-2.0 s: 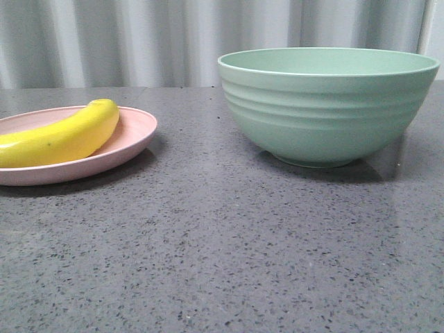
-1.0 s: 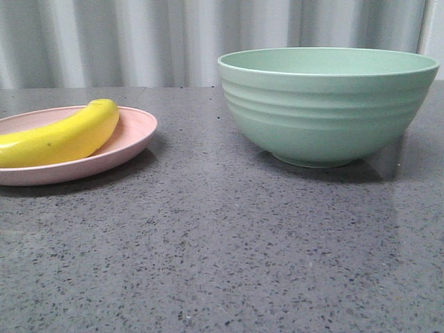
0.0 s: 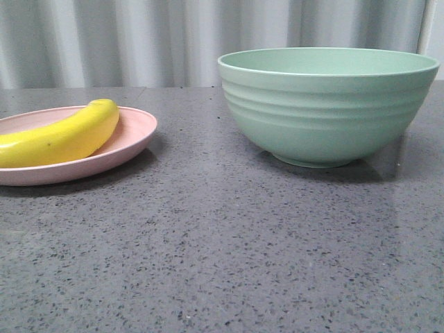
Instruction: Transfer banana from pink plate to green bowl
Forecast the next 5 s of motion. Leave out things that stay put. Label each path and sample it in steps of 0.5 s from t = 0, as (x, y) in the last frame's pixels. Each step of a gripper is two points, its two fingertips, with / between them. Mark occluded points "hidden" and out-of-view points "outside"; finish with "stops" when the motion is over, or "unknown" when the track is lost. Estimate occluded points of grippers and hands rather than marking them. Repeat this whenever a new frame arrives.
yellow banana: (57, 138) (57, 138) (57, 138) (57, 138) (57, 138) (57, 138) (57, 138) (57, 138) (57, 138) (57, 138) (64, 119)
left black gripper: outside outside outside outside outside outside outside outside (20, 64)/(8, 53) (44, 118)/(35, 101) (76, 141)/(69, 119)

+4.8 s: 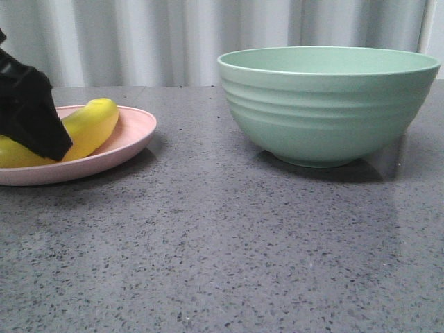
yellow banana: (57, 138) (76, 91) (94, 44) (131, 15) (156, 17) (161, 19) (205, 13) (288, 38) (329, 71) (315, 77) (319, 79)
left black gripper: (62, 159)/(55, 137) (97, 113)/(90, 93) (133, 67)/(124, 49) (182, 40)/(171, 22) (209, 42)/(197, 24) (217, 45)/(204, 26) outside outside outside outside outside
right black gripper: outside outside outside outside (255, 1)/(269, 10) outside outside outside (315, 14)/(360, 17) (318, 11)/(354, 21) outside

